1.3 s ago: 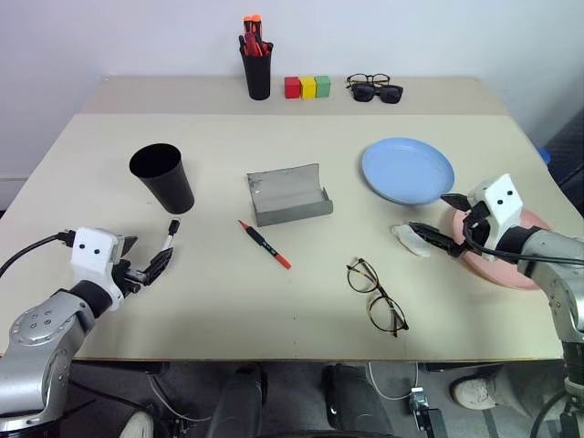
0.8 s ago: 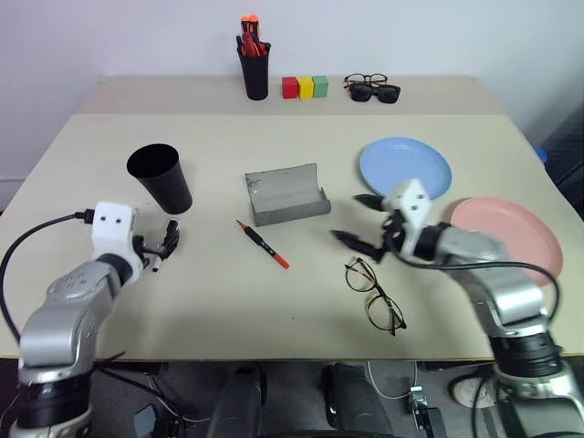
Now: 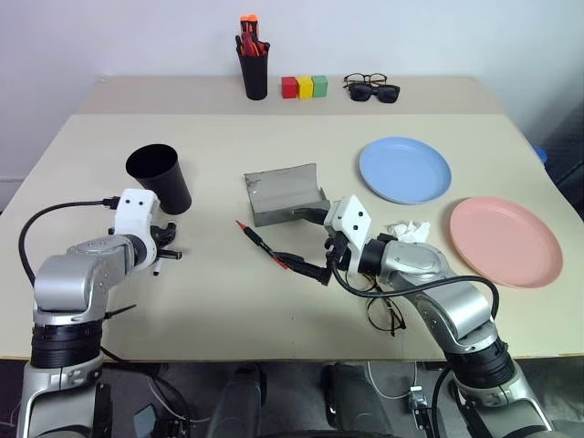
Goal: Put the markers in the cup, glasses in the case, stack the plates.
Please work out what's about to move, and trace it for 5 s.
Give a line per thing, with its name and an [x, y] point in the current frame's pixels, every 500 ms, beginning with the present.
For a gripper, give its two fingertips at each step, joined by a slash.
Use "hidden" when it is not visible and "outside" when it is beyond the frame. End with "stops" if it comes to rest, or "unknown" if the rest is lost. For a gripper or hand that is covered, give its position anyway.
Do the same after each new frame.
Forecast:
white marker with black cap: [163, 248] hidden hidden hidden hidden hidden hidden hidden [169, 181] stops
red and black marker: [263, 245] [263, 245] [263, 245] [263, 245] [264, 248] [212, 200] [147, 139] [152, 156] [158, 172] stops
gray glasses case: [287, 195] [287, 195] [287, 195] [287, 195] [287, 195] [287, 195] [287, 195] [287, 195] [287, 196] [287, 207] [281, 230]
left gripper: [160, 230]/[172, 231] [189, 214]/[204, 229] [218, 199]/[236, 227] [255, 210]/[269, 253] [271, 243]/[273, 258] [217, 192]/[219, 198] [144, 120]/[151, 122] [146, 110]/[169, 117] [225, 164]/[247, 184] [271, 218]/[279, 235] [268, 247]/[266, 274]
right gripper: [291, 212]/[268, 252] [298, 201]/[275, 241] [305, 191]/[283, 230] [317, 192]/[296, 231] [319, 208]/[300, 249] [304, 205]/[285, 247] [284, 197]/[265, 240] [293, 196]/[275, 240] [333, 199]/[312, 240] [358, 203]/[334, 241] [396, 228]/[371, 261]

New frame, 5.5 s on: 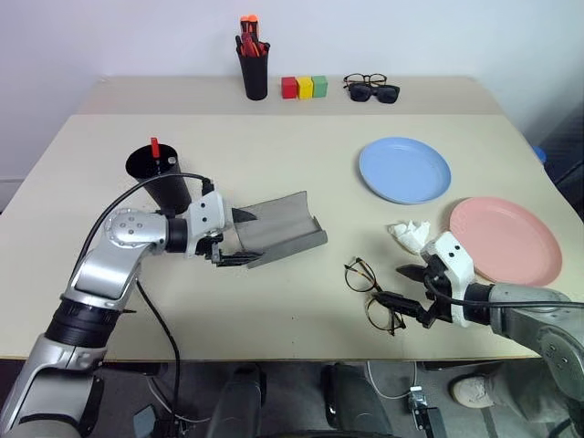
gray glasses case: [277, 230] [277, 230] [276, 232] [276, 234] [278, 237] [280, 242] [283, 250] [289, 258] stops
round tortoiseshell glasses: [375, 296] [373, 287] [317, 254] [281, 241] [282, 245] [285, 250] [288, 255] hidden hidden hidden hidden
blue plate: [404, 170] [404, 170] [404, 170] [404, 170] [404, 170] [404, 170] [404, 170] [404, 170] [409, 166] [480, 170] [505, 223]
left gripper: [258, 217]/[263, 255] [233, 227]/[246, 261] [210, 225]/[231, 254] [204, 220]/[227, 243] [246, 207]/[255, 216] [257, 205]/[260, 209] [255, 215]/[259, 221] [275, 241]/[278, 252] [269, 216]/[275, 226] [272, 209]/[279, 218] [278, 209]/[284, 217]
right gripper: [395, 269]/[371, 295] [375, 279]/[376, 285] [319, 246]/[320, 252] [286, 225]/[289, 241] [322, 226]/[316, 252] [338, 226]/[328, 256] [341, 225]/[331, 254] [354, 206]/[340, 233] [374, 188]/[369, 200] [438, 198]/[434, 208] [414, 223]/[402, 245]

